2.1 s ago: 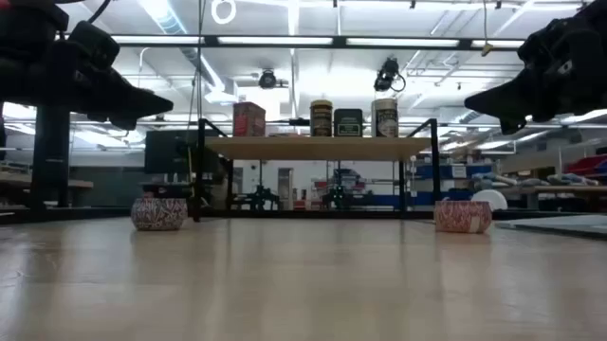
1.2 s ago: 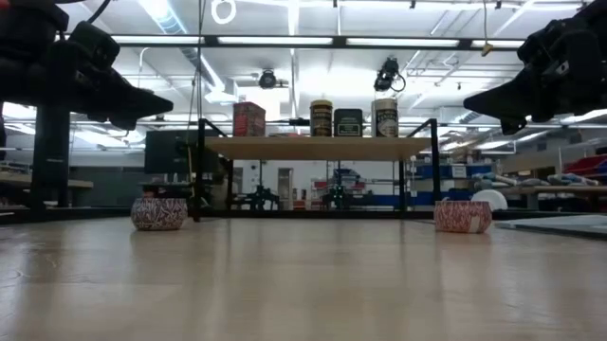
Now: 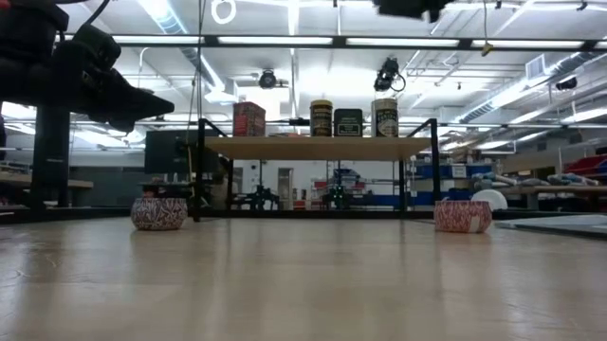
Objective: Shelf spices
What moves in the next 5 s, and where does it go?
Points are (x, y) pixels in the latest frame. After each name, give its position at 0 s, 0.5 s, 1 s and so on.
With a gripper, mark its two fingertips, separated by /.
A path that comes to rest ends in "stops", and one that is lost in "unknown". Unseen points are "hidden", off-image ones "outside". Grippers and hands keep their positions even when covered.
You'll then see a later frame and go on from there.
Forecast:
orange spice pouch: (287, 136) (287, 136) (287, 136) (287, 136) (287, 136) (285, 135) (274, 95) (288, 108) (323, 171) (351, 223) (351, 223)
robot's left gripper: (171, 109)/(171, 109) (172, 110)/(171, 110) (172, 110)/(171, 109) (172, 110)/(171, 109) (172, 110)/(171, 109) (172, 110)/(171, 109) (172, 110)/(171, 109) (172, 109)/(172, 109) (177, 95)/(176, 92) (206, 33)/(217, 29) (246, 69)/(260, 65)
robot's right gripper: (368, 7)/(373, 15) (297, 88)/(306, 83) (286, 137)/(294, 126) (289, 136)/(297, 129) (291, 141)/(297, 138) (290, 137)/(291, 137) (268, 80)/(268, 79) (293, 110)/(293, 110) (336, 183)/(337, 182) (305, 154)/(311, 155) (295, 139)/(301, 141)

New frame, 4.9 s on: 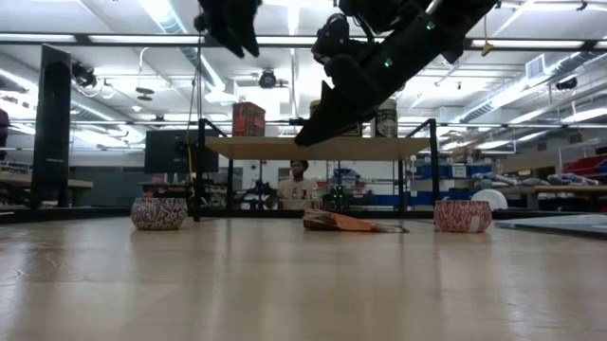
red smoked paprika tin: (249, 120) (249, 120) (249, 120) (249, 120) (249, 120) (249, 120) (252, 114) (257, 103) (262, 77) (246, 71) (211, 122)
robot's left gripper: (243, 60)/(257, 59) (246, 97)/(261, 87) (236, 106)/(252, 100) (247, 104)/(264, 96) (243, 105)/(264, 98) (242, 113)/(264, 107) (247, 125)/(268, 120) (249, 123)/(261, 120) (261, 65)/(267, 58) (255, 69)/(254, 62) (221, 121)/(215, 119)
robot's right gripper: (297, 143)/(303, 144) (287, 128)/(293, 131) (285, 126)/(291, 130) (285, 125)/(290, 129) (285, 124)/(290, 128) (284, 123)/(289, 128) (284, 123)/(289, 127) (284, 124)/(289, 127) (288, 128)/(292, 130) (298, 83)/(301, 88) (322, 26)/(323, 35)

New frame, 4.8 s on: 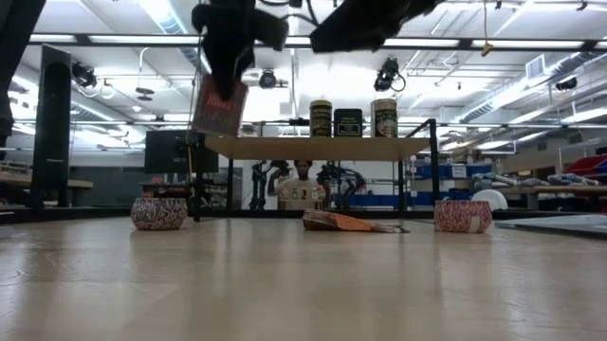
red smoked paprika tin: (219, 107) (199, 144) (189, 170) (188, 179) (187, 188) (185, 195) stops
robot's left gripper: (228, 106)/(223, 102) (205, 140)/(198, 138) (199, 165)/(189, 166) (198, 176)/(188, 177) (202, 176)/(190, 175) (210, 165)/(199, 161) (255, 106)/(249, 101) (267, 57)/(269, 69) (263, 27)/(266, 41) (241, 61)/(244, 64) (257, 95)/(258, 95)
robot's right gripper: (312, 39)/(314, 48) (324, 23)/(325, 32) (324, 22)/(325, 30) (323, 22)/(325, 30) (323, 21)/(324, 30) (323, 22)/(324, 30) (340, 25)/(343, 28) outside outside outside outside

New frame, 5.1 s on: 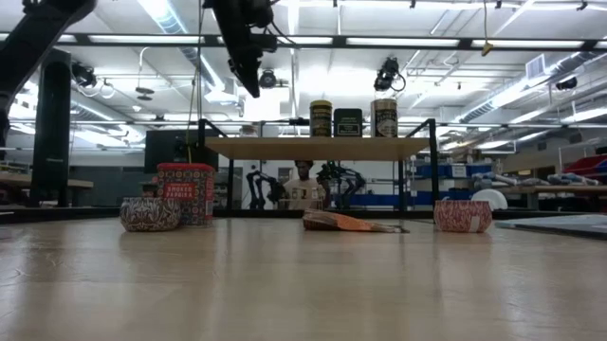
orange spice pouch: (351, 223) (351, 223) (351, 223) (351, 223) (351, 223) (351, 223) (351, 223) (351, 223) (351, 223) (390, 223) (400, 223)
small glass spice jar: (249, 135) (249, 135) (249, 135) (249, 135) (249, 135) (249, 135) (256, 130) (264, 124) (281, 135) (264, 201) (262, 218)
robot's left gripper: (255, 99)/(257, 99) (242, 120)/(250, 117) (246, 126)/(254, 122) (245, 128)/(254, 124) (246, 135)/(255, 132) (246, 134)/(251, 132) (252, 133)/(256, 130) (266, 115)/(267, 112) (279, 92)/(279, 89) (290, 73)/(290, 72) (260, 113)/(255, 108)

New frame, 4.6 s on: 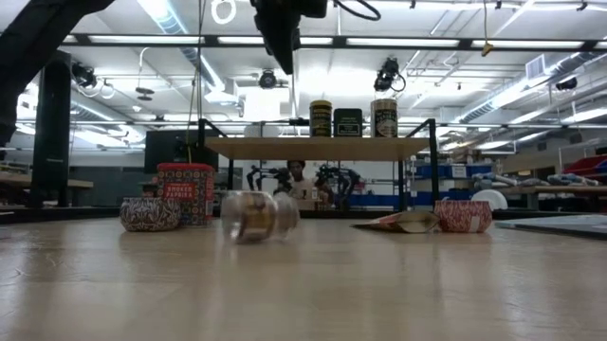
small glass spice jar: (259, 216) (263, 219) (268, 221) (276, 224) (286, 226) (294, 227) hidden hidden hidden (289, 72) (294, 98)
robot's left gripper: (288, 74)/(288, 74) (260, 120)/(252, 112) (302, 103)/(283, 69) (292, 191)/(276, 178) (277, 267)/(251, 299) (302, 251)/(291, 272) (363, 116)/(376, 125) outside outside (286, 48)/(298, 35) (316, 123)/(327, 114)

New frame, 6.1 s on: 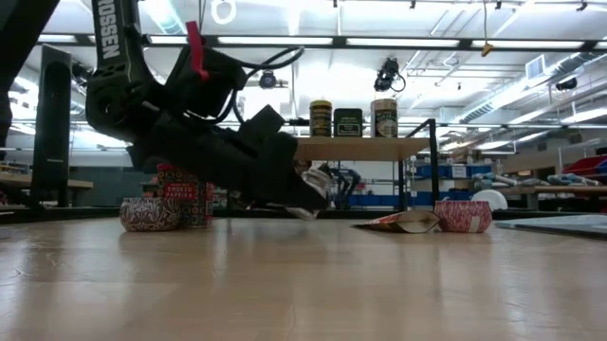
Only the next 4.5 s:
small glass spice jar: (309, 194) (303, 203) (291, 206) stops
robot's left gripper: (314, 209)/(325, 207) (308, 219)/(319, 218) (315, 210)/(334, 203) (328, 118)/(343, 99) (311, 28)/(324, 22) (303, 52)/(311, 48) (312, 92)/(317, 92) (318, 88)/(326, 82) (324, 113)/(332, 107) (320, 118)/(328, 113)

